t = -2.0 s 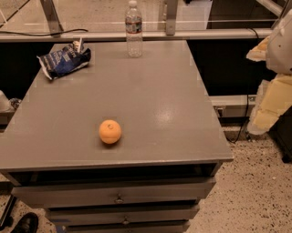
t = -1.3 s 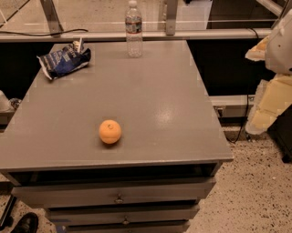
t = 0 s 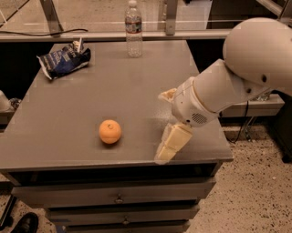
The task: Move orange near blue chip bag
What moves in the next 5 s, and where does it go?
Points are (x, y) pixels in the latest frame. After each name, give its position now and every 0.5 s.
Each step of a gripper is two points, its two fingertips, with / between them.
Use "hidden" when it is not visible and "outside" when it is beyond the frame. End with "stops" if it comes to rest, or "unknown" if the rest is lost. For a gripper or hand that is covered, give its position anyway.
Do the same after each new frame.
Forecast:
orange: (110, 132) (110, 132) (110, 132) (110, 132) (110, 132) (110, 132) (110, 127) (119, 114) (131, 96) (127, 90) (125, 81)
robot gripper: (158, 162)/(159, 96) (154, 159)/(159, 94) (142, 154)/(153, 92) (127, 149)/(144, 90) (115, 148)/(134, 94) (106, 148)/(124, 102) (100, 138)/(111, 112) (108, 124)/(115, 104) (121, 106)/(127, 86) (118, 100)/(124, 82) (116, 89)/(122, 72)

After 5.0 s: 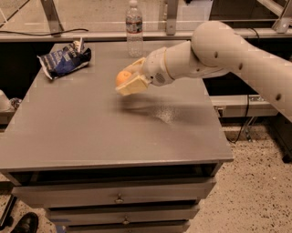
orange: (125, 81) (119, 69) (108, 61) (100, 61) (92, 61) (87, 60) stops
robot gripper: (116, 89)/(122, 72) (111, 77)/(116, 61) (100, 69)/(105, 55) (92, 68)/(98, 54) (85, 67)/(91, 54) (79, 66)/(86, 53) (79, 65)/(87, 52) (75, 79)/(98, 44) (75, 78)/(98, 44) (88, 79)/(110, 42) (101, 79)/(122, 41)

